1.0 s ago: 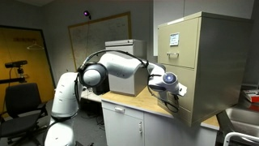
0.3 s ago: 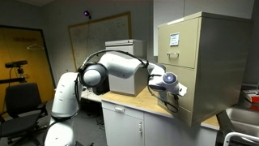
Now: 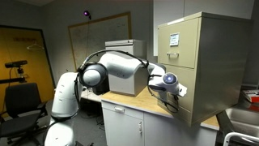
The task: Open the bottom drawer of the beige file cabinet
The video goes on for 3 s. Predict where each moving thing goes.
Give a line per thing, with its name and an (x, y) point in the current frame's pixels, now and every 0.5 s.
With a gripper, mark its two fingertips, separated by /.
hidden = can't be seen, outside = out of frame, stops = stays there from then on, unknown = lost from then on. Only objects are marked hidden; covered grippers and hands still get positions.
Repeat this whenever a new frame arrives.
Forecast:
beige file cabinet drawer: (176, 89) (173, 90) (167, 91) (162, 93) (156, 95) (154, 96) (154, 96)
gripper: (175, 95)/(174, 93) (170, 97)/(170, 95) (159, 100)/(159, 98) (143, 105)/(142, 103) (129, 115)/(129, 107) (126, 122)/(126, 108) (128, 123)/(127, 109)

